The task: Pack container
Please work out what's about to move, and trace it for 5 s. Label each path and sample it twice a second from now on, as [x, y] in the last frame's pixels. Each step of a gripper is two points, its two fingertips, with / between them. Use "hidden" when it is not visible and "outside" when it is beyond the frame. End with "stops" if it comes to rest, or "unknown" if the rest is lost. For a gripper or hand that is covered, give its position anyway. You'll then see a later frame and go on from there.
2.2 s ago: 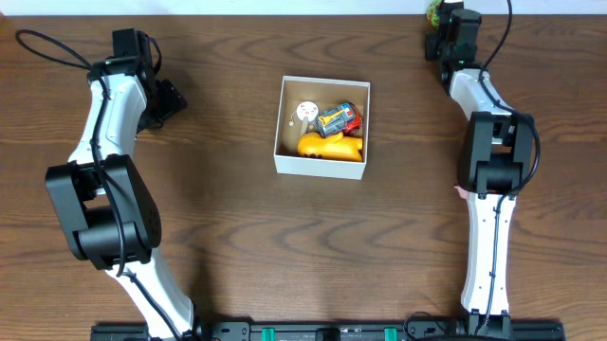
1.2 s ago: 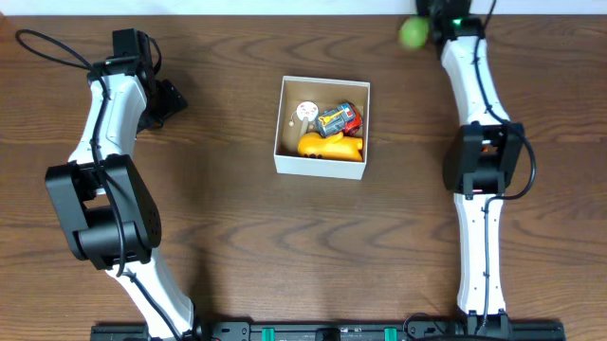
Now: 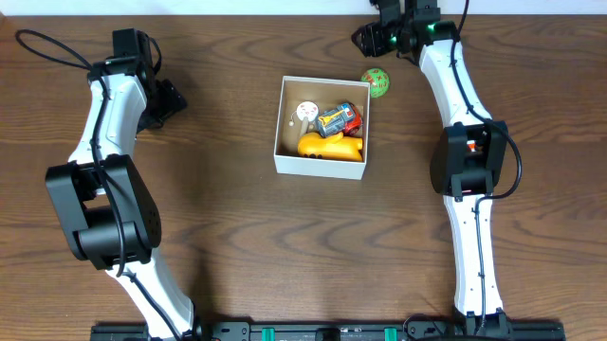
green ball with red marks: [376, 82] [378, 90] [381, 97] [382, 98] [381, 97] [382, 67] [358, 28] [326, 74] [323, 97] [318, 97] [313, 89]
robot's right gripper: [353, 39]/[372, 33] [358, 51]/[377, 47] [369, 79]/[392, 76] [375, 85]/[402, 82] [378, 92]/[382, 91] [400, 49]/[402, 49] [341, 41]/[343, 40] [324, 75]/[325, 73] [322, 105]/[323, 104] [317, 98]/[318, 97] [312, 87]/[313, 86]

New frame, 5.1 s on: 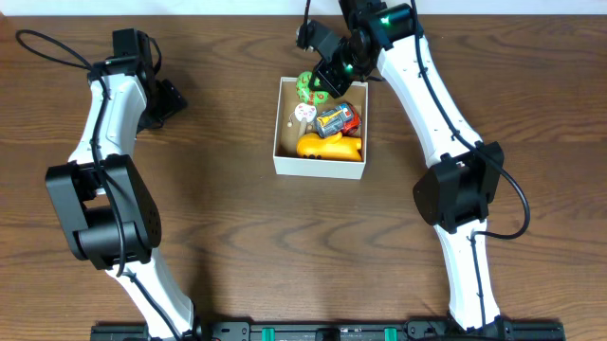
green ball with red marks: [312, 88] [327, 91] [323, 82] [311, 75] [303, 79] [306, 98] [297, 105] [293, 108] [318, 101] [328, 99] [328, 99]
white cardboard box: [322, 128] [322, 128] [322, 128] [320, 128] [318, 127] [318, 127] [318, 127] [320, 127] [347, 121] [358, 118] [358, 118]
yellow animal toy: [329, 147] [329, 147] [329, 147] [328, 147] [325, 146] [325, 146] [325, 146] [327, 145] [354, 139] [364, 136] [364, 136]
red and grey toy truck: [337, 119] [337, 119] [337, 119] [335, 119] [332, 117] [332, 117] [332, 119] [334, 120] [357, 113] [367, 110] [366, 110]
small white rattle drum: [304, 117] [304, 117] [304, 117] [303, 117] [299, 117] [299, 117] [299, 118] [301, 118] [325, 114] [335, 113] [335, 113]
robot's right gripper: [312, 85]/[313, 84] [333, 96]/[334, 95] [320, 69]/[322, 68] [308, 74]/[310, 73] [302, 78]/[303, 77] [307, 95]/[308, 93] [298, 102]/[316, 85] [328, 124]/[348, 109] [362, 101]/[385, 88] [359, 55]/[383, 46] [459, 63]/[499, 65]

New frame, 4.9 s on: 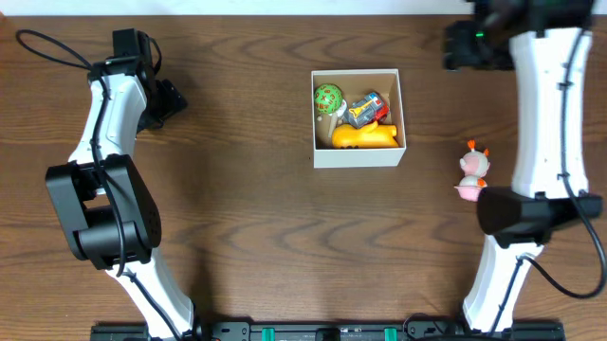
pink and white duck toy: [472, 173] [472, 173] [472, 173] [472, 173] [469, 173] [455, 155] [415, 78] [361, 78] [352, 98] [346, 104] [339, 109]
robot's right gripper: [448, 61]/[487, 61] [468, 118]/[507, 123] [462, 152]/[500, 155] [467, 155]/[503, 158] [454, 164]/[486, 167] [451, 161]/[457, 162] [394, 51]/[397, 50] [341, 62]/[342, 62] [339, 85]/[341, 85] [335, 88]/[337, 88] [325, 99]/[326, 99]

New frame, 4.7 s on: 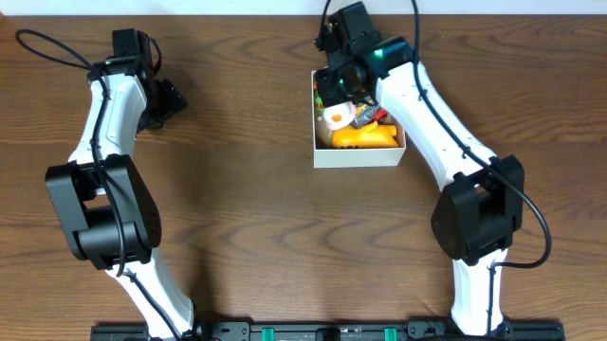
pink and white duck toy: [339, 104] [339, 112] [333, 122] [329, 130] stops
robot's right gripper: [325, 92]/[326, 91] [325, 101]/[327, 100] [317, 121]/[343, 114] [320, 110]/[349, 102] [331, 119]/[331, 119] [332, 136]/[332, 136] [332, 135]/[332, 135] [351, 74]/[356, 73] [445, 45]/[493, 48] [473, 45]/[522, 51] [475, 46]/[524, 52]

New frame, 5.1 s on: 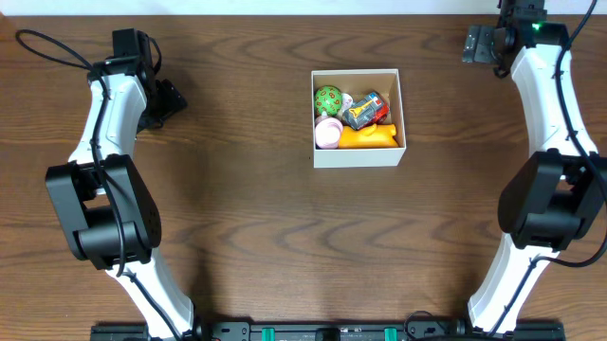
robot's right gripper: [478, 46]/[527, 52] [480, 61]/[529, 67] [516, 10]/[581, 22] [578, 53]/outside [543, 137]/outside [491, 159]/[549, 172] [476, 178]/[532, 186] [461, 182]/[516, 185] [455, 187]/[509, 190] stops

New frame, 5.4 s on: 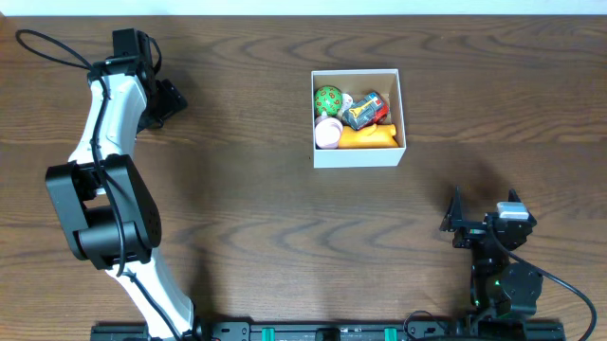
robot's left gripper: [134, 134]/[170, 110] [134, 134]/[170, 110] [134, 134]/[170, 110] [132, 146]/[170, 124] [106, 125]/[147, 96] [38, 123]/[88, 77] [13, 169]/[67, 118] [42, 166]/[89, 123] [88, 176]/[126, 145] [104, 189]/[142, 164] [110, 195]/[148, 173]

